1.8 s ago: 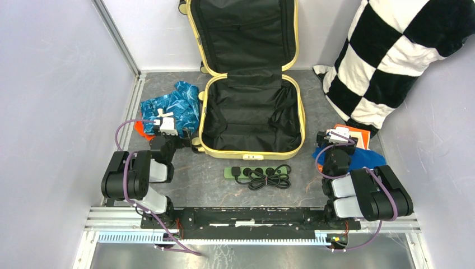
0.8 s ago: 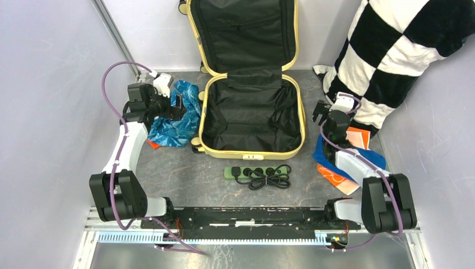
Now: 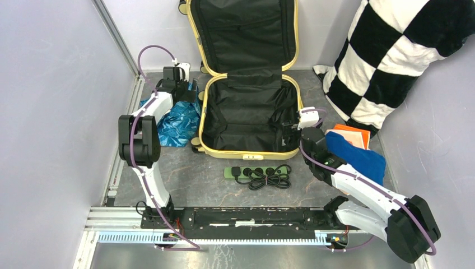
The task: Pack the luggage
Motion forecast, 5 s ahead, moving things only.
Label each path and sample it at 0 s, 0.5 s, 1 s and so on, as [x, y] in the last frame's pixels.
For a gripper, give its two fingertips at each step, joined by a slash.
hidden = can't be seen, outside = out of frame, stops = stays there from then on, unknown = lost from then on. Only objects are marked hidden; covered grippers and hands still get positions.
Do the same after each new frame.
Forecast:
blue patterned shorts: [174, 119] [174, 119] [174, 119] [174, 119] [187, 117] [207, 113] [227, 110] [247, 114] [272, 123] [267, 120] [265, 118]
robot's left gripper: [175, 94]/[193, 97] [182, 97]/[198, 100] [181, 100]/[194, 101] [188, 107]/[188, 107] [173, 77]/[173, 77] [223, 88]/[223, 88] [270, 92]/[270, 92] [283, 96]/[283, 96] [304, 103]/[305, 103] [247, 92]/[264, 98] [226, 99]/[243, 105]
robot's right gripper: [285, 129]/[306, 126] [280, 131]/[300, 127] [281, 130]/[302, 126] [283, 130]/[302, 126] [285, 129]/[302, 126] [289, 129]/[306, 127] [295, 133]/[312, 132] [299, 134]/[316, 133] [303, 135]/[320, 134] [299, 135]/[319, 134] [286, 115]/[307, 113]

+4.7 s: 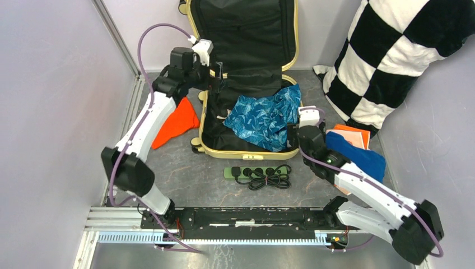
blue patterned shorts: [265, 118] [265, 118] [265, 118] [262, 117] [257, 117] [251, 119] stops
folded red-orange shirt: [165, 121] [165, 121] [165, 121] [165, 121] [166, 122] [168, 122] [170, 123] [170, 123] [170, 123] [169, 123] [182, 105]
robot's left gripper: [207, 79]/[226, 84] [226, 110]/[241, 115] [233, 109]/[243, 113] [234, 110]/[234, 110] [210, 111]/[221, 114] [196, 85]/[216, 89] [175, 112]/[194, 114] [179, 112]/[197, 112] [181, 113]/[193, 114] [183, 117]/[183, 117] [183, 92]/[183, 92]
robot's right gripper: [293, 132]/[313, 129] [288, 112]/[309, 111] [296, 116]/[316, 116] [298, 115]/[318, 116] [292, 117]/[311, 117] [277, 111]/[292, 109] [268, 113]/[285, 109] [265, 119]/[284, 113] [263, 126]/[281, 120] [267, 124]/[285, 119] [272, 127]/[290, 121]

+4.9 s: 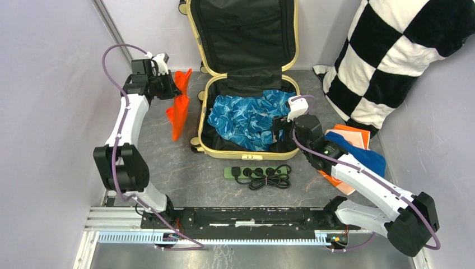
folded red-orange shirt: [179, 105] [208, 108] [238, 117] [241, 117] [244, 118] stops
robot's left gripper: [180, 93]/[180, 93] [224, 98]/[224, 98] [260, 112]/[260, 112] [255, 113]/[270, 115] [210, 87]/[227, 93] [204, 125]/[220, 133] [200, 121]/[216, 130] stops
robot's right gripper: [271, 126]/[290, 121] [278, 130]/[297, 126] [286, 131]/[305, 127] [286, 131]/[305, 128] [265, 106]/[273, 106] [264, 109]/[273, 109] [270, 99]/[287, 97] [314, 127]/[336, 131] [317, 147]/[338, 150] [322, 149]/[337, 151] [329, 144]/[335, 146]

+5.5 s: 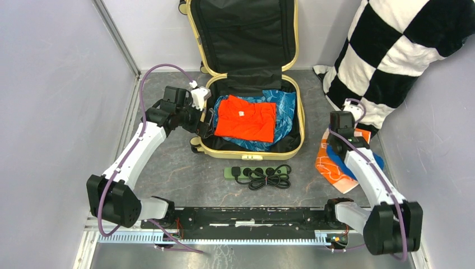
plain blue garment: [353, 159] [337, 122] [305, 116] [271, 115] [248, 116] [243, 119] [244, 119] stops
robot's left gripper: [197, 123]/[213, 132] [194, 119]/[211, 128] [191, 117]/[209, 126] [178, 114]/[197, 120] [173, 113]/[191, 120] [174, 115]/[192, 121] [178, 114]/[195, 121] [210, 110]/[225, 121] [215, 112]/[229, 121] [180, 95]/[199, 105] [182, 119]/[200, 128]
robot's right gripper: [337, 139]/[337, 139] [340, 103]/[340, 103] [292, 97]/[292, 97] [250, 97]/[250, 97] [226, 109]/[226, 109] [207, 110]/[224, 110] [232, 105]/[248, 106] [247, 121]/[255, 123] [245, 116]/[256, 119] [219, 112]/[226, 114] [211, 113]/[224, 116]

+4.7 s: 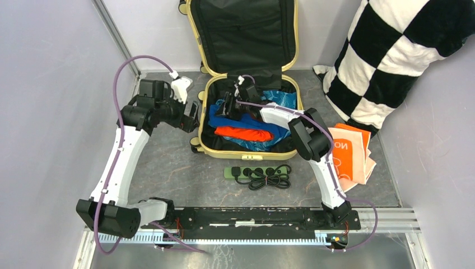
orange and cream printed towel: [345, 158] [345, 158] [345, 158] [345, 158] [346, 155] [331, 146] [293, 105] [256, 115] [241, 119] stops
robot's right gripper: [216, 115]/[224, 117] [220, 105]/[237, 106] [306, 129]/[327, 135] [318, 149]/[335, 154] [325, 150]/[333, 152] [324, 141]/[326, 142] [297, 102]/[300, 103] [250, 110]/[252, 110] [218, 116]/[233, 114] [231, 103]/[236, 102] [232, 132]/[234, 132]

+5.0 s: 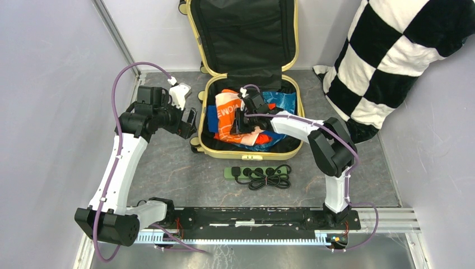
green power strip with black cord: [258, 175] [258, 175] [258, 175] [258, 175] [258, 175] [258, 175] [258, 176] [257, 177] [252, 183] [249, 187] [246, 179]
robot's right gripper: [232, 132]/[235, 132] [219, 113]/[224, 112] [216, 121]/[224, 121] [229, 117]/[236, 118] [233, 115]/[247, 113] [262, 183]/[274, 169] [260, 181]/[271, 164] [253, 186]/[262, 168] [248, 197]/[253, 178] [247, 196]/[252, 176] [247, 183]/[249, 173]

